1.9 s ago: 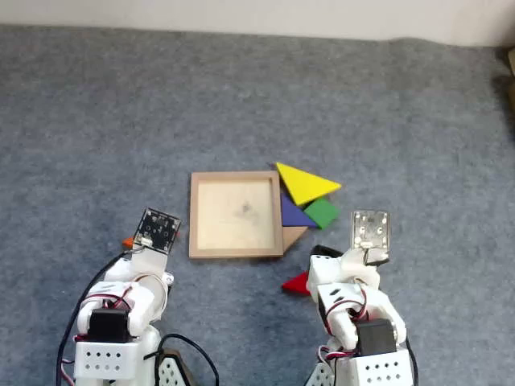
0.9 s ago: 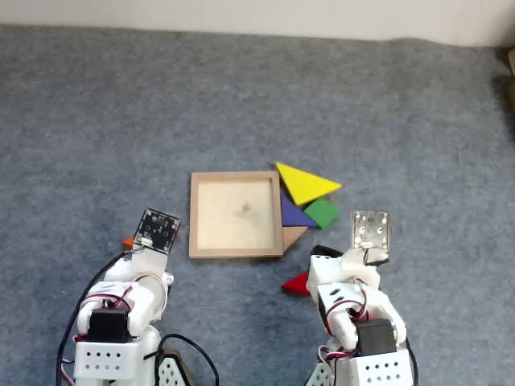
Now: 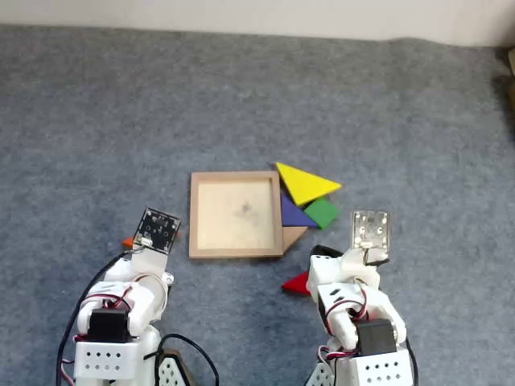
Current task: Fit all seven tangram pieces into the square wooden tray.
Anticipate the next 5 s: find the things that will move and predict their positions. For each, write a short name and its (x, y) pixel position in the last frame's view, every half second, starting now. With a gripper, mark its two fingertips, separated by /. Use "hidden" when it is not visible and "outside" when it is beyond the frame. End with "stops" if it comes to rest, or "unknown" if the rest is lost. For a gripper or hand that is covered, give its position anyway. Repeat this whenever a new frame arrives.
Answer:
red large triangle: (314, 287) (314, 287) (314, 287) (314, 287) (314, 287) (314, 287) (314, 287) (314, 288) (314, 292) (315, 295) (290, 269)
right gripper: (340, 276)/(346, 275) (343, 279)/(349, 279) (345, 279)/(351, 278) (345, 273)/(352, 272) (330, 271)/(338, 265) (314, 292)/(329, 270) (308, 290)/(326, 267) (307, 296)/(325, 270) (310, 305)/(327, 279) (310, 305)/(325, 282) (285, 277)/(302, 259)

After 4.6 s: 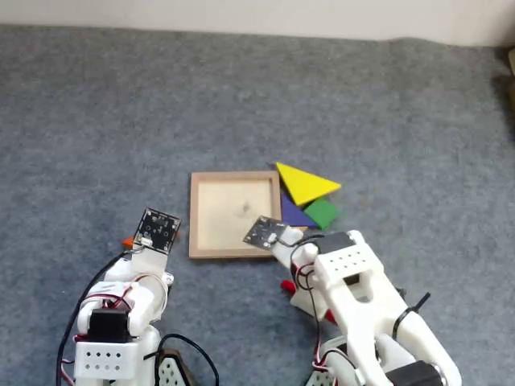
red large triangle: (315, 295) (284, 263) (253, 230) (223, 198) (225, 205) (225, 209) (219, 212) (212, 214) stops
right gripper: (310, 305)/(324, 282) (278, 270)/(296, 253) (247, 236)/(269, 224) (215, 202)/(241, 195) (218, 206)/(244, 199) (228, 207)/(250, 199) (231, 214)/(247, 206) (226, 223)/(238, 214) (261, 187)/(274, 181) (295, 202)/(318, 181) (298, 207)/(322, 179)

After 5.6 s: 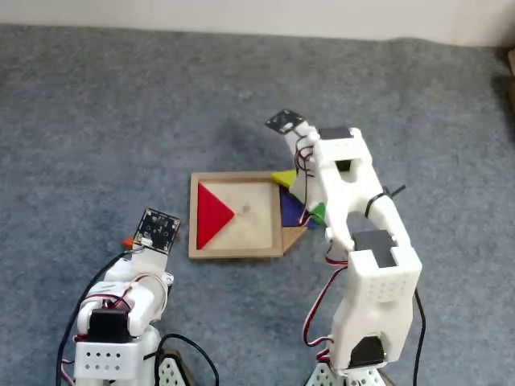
yellow large triangle: (306, 183) (307, 183) (307, 179) (309, 172) (311, 165) (314, 162) (318, 162) (270, 164) (240, 199) stops
right gripper: (306, 197)/(327, 171) (307, 192)/(323, 170) (299, 191)/(315, 169) (302, 183)/(318, 161) (305, 175)/(321, 153) (309, 172)/(323, 150) (312, 172)/(325, 150) (267, 175)/(274, 150) (239, 207)/(242, 183) (240, 216)/(243, 192) (243, 220)/(246, 194)

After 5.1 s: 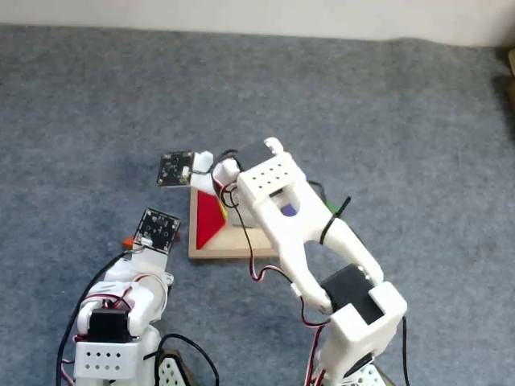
yellow large triangle: (243, 202) (240, 197) (237, 191) stops
green square: (325, 213) (325, 213) (325, 213) (325, 213) (325, 213) (325, 213) (325, 213) hidden hidden (283, 201) hidden
right gripper: (244, 220)/(247, 194) (249, 219)/(257, 199) (267, 198)/(277, 182) (274, 198)/(284, 183) (311, 201)/(326, 188) (315, 220)/(334, 199) (321, 222)/(338, 201) (321, 223)/(337, 202) (314, 222)/(329, 201) (290, 218)/(306, 198) (267, 227)/(282, 207)

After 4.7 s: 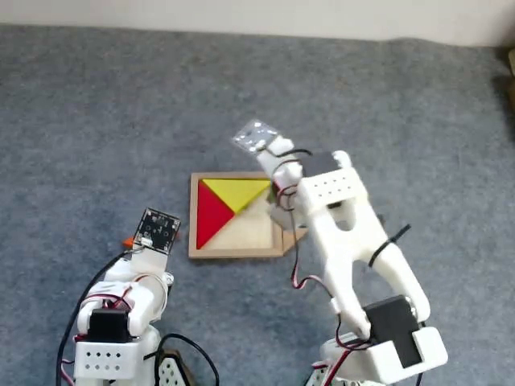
green square: (283, 201) hidden hidden (252, 223) stops
light blue small triangle: hidden hidden (299, 180) hidden hidden hidden hidden hidden hidden (295, 181) (290, 187)
right gripper: (281, 217)/(296, 197) (257, 234)/(273, 214) (244, 238)/(261, 220) (254, 222)/(274, 207) (278, 202)/(297, 189) (290, 196)/(308, 179) (288, 193)/(305, 176) (287, 190)/(303, 173) (287, 188)/(302, 172) (289, 186)/(301, 172) (283, 192)/(295, 178)

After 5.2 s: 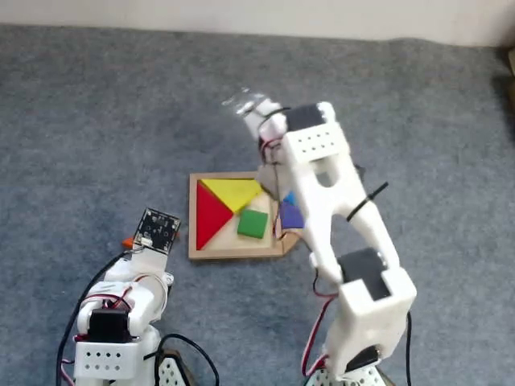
green square: (253, 224) (253, 224) (253, 224) (252, 224) (247, 227) (243, 229) hidden hidden (237, 231) stops
light blue small triangle: (286, 191) (252, 225) (232, 237) (228, 239) (227, 241) (226, 242) (221, 243) stops
right gripper: (279, 195)/(291, 182) (246, 231)/(256, 216) (227, 244)/(237, 229) (229, 245)/(237, 230) (239, 243)/(248, 229) (249, 240)/(258, 227) (244, 245)/(253, 233) (259, 238)/(268, 228) (288, 224)/(301, 213) (288, 225)/(305, 210) (288, 223)/(307, 208)

